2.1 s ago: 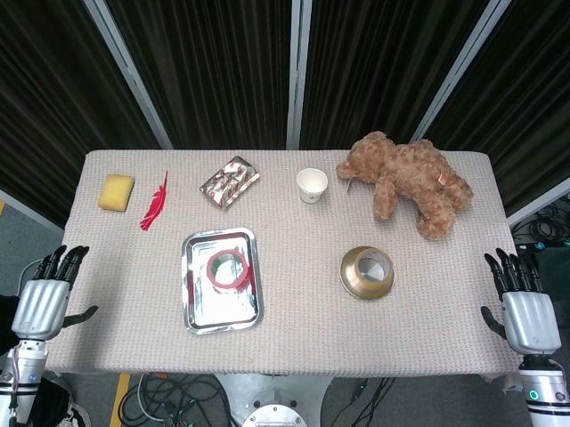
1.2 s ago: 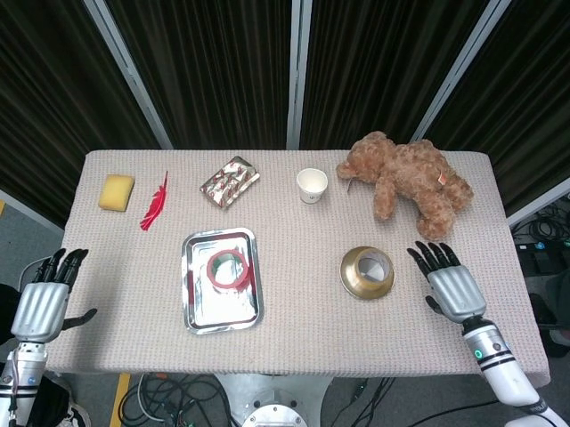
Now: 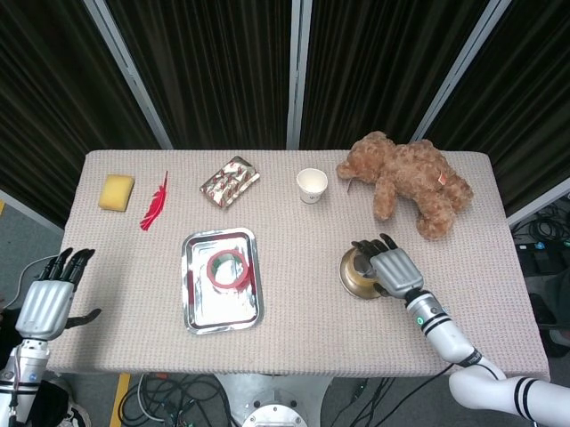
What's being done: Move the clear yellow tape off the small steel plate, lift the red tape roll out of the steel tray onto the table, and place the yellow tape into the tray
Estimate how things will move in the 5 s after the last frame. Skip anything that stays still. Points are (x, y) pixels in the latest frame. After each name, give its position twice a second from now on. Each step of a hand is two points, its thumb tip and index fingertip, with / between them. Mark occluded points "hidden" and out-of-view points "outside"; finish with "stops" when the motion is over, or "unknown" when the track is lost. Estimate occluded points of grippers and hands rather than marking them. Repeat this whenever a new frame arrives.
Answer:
clear yellow tape roll: (367, 269) (337, 248) (299, 240) (290, 242) stops
red tape roll: (228, 270) (228, 270) (228, 270) (228, 270) (228, 270) (228, 270) (228, 270) (228, 270) (230, 272) (241, 275) (276, 287)
left robot hand: (100, 310)/(94, 251) (99, 310)/(92, 249) (92, 311)/(83, 251) (92, 311)/(83, 252) (118, 308)/(116, 250) (177, 306)/(191, 250) (208, 299)/(229, 248) (216, 296)/(240, 247) (220, 298)/(243, 250) (231, 297)/(254, 252) (263, 306)/(292, 265)
right robot hand: (375, 286)/(353, 244) (347, 264)/(322, 222) (309, 256)/(280, 218) (301, 258)/(269, 217) (340, 262)/(315, 211) (431, 272)/(427, 211) (473, 279)/(480, 215) (484, 279)/(495, 216) (486, 279)/(499, 216) (493, 277)/(509, 214) (509, 277)/(531, 215)

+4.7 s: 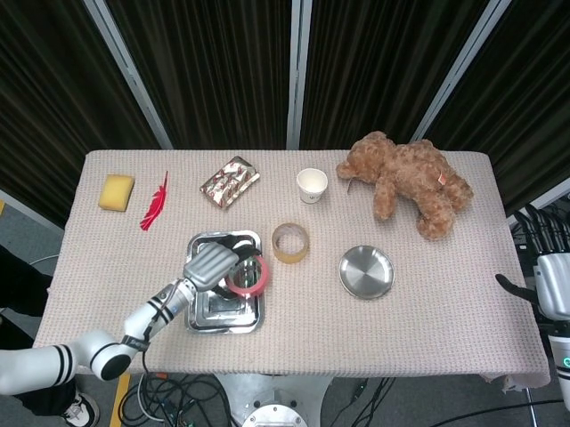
clear yellow tape roll: (290, 243) (290, 243) (290, 243) (290, 243) (290, 243) (290, 243) (290, 245) (272, 246) (242, 268) (234, 271) (233, 270)
red tape roll: (247, 276) (296, 294) (301, 299) (305, 302) stops
left robot hand: (236, 296)/(260, 253) (281, 313)/(313, 274) (284, 318)/(317, 277) (283, 312)/(316, 269) (274, 271)/(300, 224) (282, 267)/(307, 223) (284, 264)/(306, 226) (267, 264)/(288, 226) (236, 288)/(258, 248) (192, 289)/(205, 240) (132, 297)/(132, 240)
right robot hand: (497, 277)/(516, 213) (517, 277)/(541, 216) (520, 277)/(545, 216) (522, 277)/(547, 216) (521, 277)/(547, 217) (526, 280)/(553, 218) (526, 280)/(554, 218) (524, 278)/(551, 217) (513, 275)/(539, 213) (472, 281)/(482, 219) (403, 295)/(383, 236)

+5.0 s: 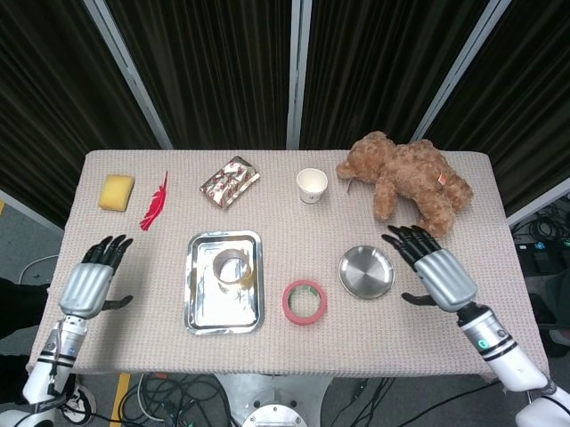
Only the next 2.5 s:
red tape roll: (305, 302) (305, 302) (305, 302) (311, 296) (338, 278) (371, 274)
left robot hand: (132, 297)/(132, 240) (121, 301)/(117, 244) (113, 305)/(106, 247) (110, 305)/(102, 248) (110, 305)/(103, 248) (114, 305)/(108, 246)
right robot hand: (403, 295)/(383, 236) (356, 314)/(325, 262) (321, 325)/(283, 280) (321, 319)/(285, 272) (345, 301)/(318, 248) (376, 296)/(359, 242)

